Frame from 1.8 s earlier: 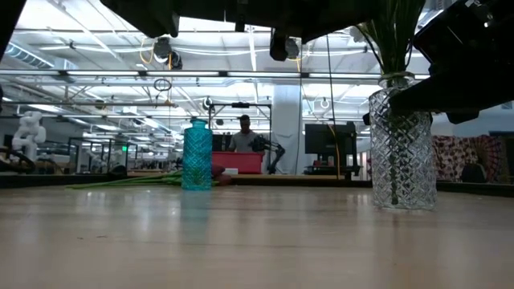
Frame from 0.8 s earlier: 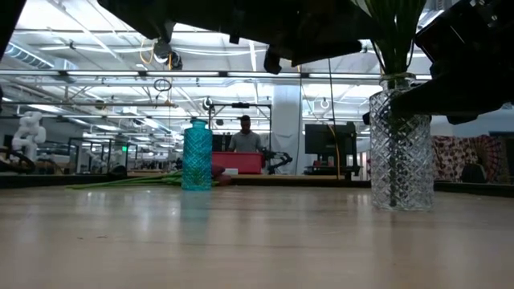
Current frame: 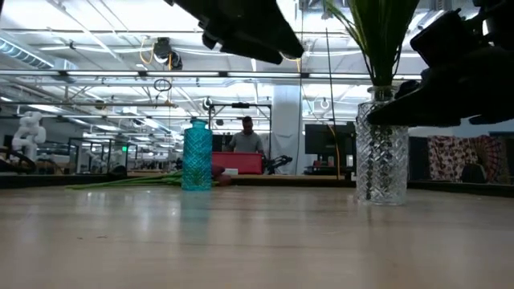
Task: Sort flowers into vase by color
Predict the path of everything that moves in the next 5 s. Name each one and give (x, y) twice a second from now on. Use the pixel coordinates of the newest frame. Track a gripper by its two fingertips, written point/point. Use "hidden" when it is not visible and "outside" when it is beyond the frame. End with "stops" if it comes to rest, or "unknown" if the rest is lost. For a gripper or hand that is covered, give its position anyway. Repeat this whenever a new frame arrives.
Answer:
clear patterned glass vase: (381, 147) (373, 125) (389, 137) (402, 147) stops
white flower bunch with long green leaves: (381, 59) (370, 45) (378, 53) (386, 59) (394, 59) stops
robot's left gripper: (282, 59)/(301, 53) (278, 62)/(296, 56) (278, 61)/(297, 55) (278, 61)/(297, 55) (278, 61)/(296, 56) (278, 61)/(296, 56) (275, 61)/(292, 57) (241, 40)/(255, 37) (227, 29)/(238, 33) (175, 61)/(187, 69) (156, 101)/(166, 101)
robot's right gripper: (367, 121)/(357, 122) (358, 92)/(348, 100) (383, 105)/(365, 118) (384, 120)/(368, 127) (392, 119)/(370, 129) (415, 108)/(384, 125) (449, 117)/(422, 138) (419, 76)/(413, 99) (405, 30)/(408, 40) (405, 50)/(409, 57) (405, 54)/(409, 62)

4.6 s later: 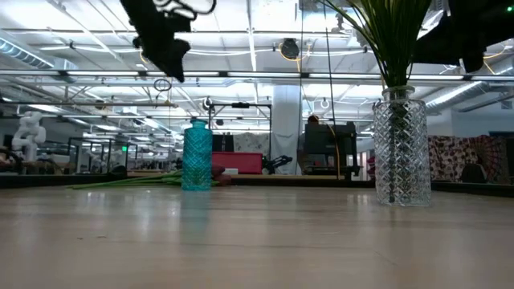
red tulip: (178, 175) (178, 175) (178, 175) (178, 175) (178, 175) (178, 175) (178, 175) (178, 175) (180, 175) (182, 164) (193, 110)
robot's left gripper: (172, 73)/(183, 80) (156, 102)/(166, 101) (145, 140)/(155, 140) (149, 164)/(160, 165) (142, 171)/(154, 174) (148, 173)/(157, 175) (146, 177)/(153, 179) (149, 176)/(156, 178) (154, 181)/(157, 182) (157, 178)/(158, 178) (172, 123)/(172, 123)
robot's right gripper: (404, 53)/(409, 59) (405, 56)/(410, 63) (409, 69)/(414, 75) stops

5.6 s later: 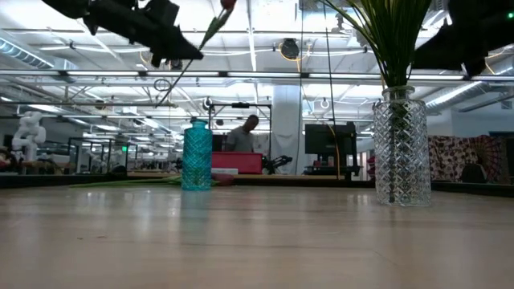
red tulip: (202, 46) (205, 6) hidden hidden hidden hidden hidden hidden hidden hidden hidden
robot's left gripper: (202, 57)/(202, 57) outside outside outside outside outside outside outside outside outside outside
robot's right gripper: (406, 62)/(411, 68) outside outside outside outside outside outside outside outside stops

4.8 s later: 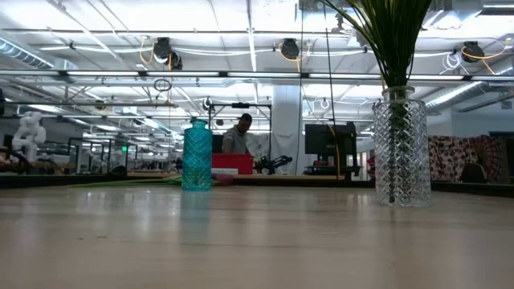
red tulip: hidden hidden hidden hidden hidden (214, 47) (214, 47) (212, 49) (205, 54) (198, 62) (199, 69)
robot's left gripper: outside outside outside outside outside (220, 39)/(220, 39) (217, 50)/(217, 50) (216, 49)/(216, 49) (209, 57)/(209, 57) (201, 67)/(201, 67) (200, 77)/(201, 76)

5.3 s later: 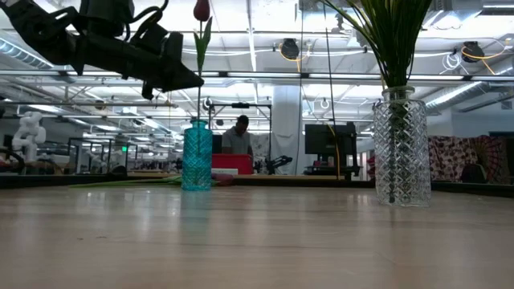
red tulip: (200, 73) (202, 83) (205, 92) (203, 101) (194, 108) (196, 117) stops
robot's left gripper: (203, 82)/(204, 81) (206, 93)/(207, 92) (205, 101)/(206, 99) (201, 103)/(209, 94) (189, 102)/(196, 93) (170, 115)/(178, 107) (150, 133)/(160, 131) (144, 157)/(152, 161) (149, 166)/(154, 171) stops

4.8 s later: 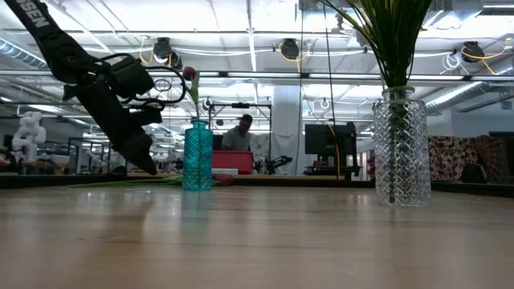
red tulip: (161, 181) (161, 181) (160, 181) (159, 181) (158, 160) (159, 125) (157, 83) (148, 19) hidden hidden hidden
robot's left gripper: (151, 169)/(154, 173) (152, 170)/(155, 178) (151, 179)/(153, 184) (147, 181)/(147, 181) (152, 171)/(152, 171) (158, 135)/(158, 135) (157, 88)/(158, 88) (162, 7)/(163, 6) outside outside outside

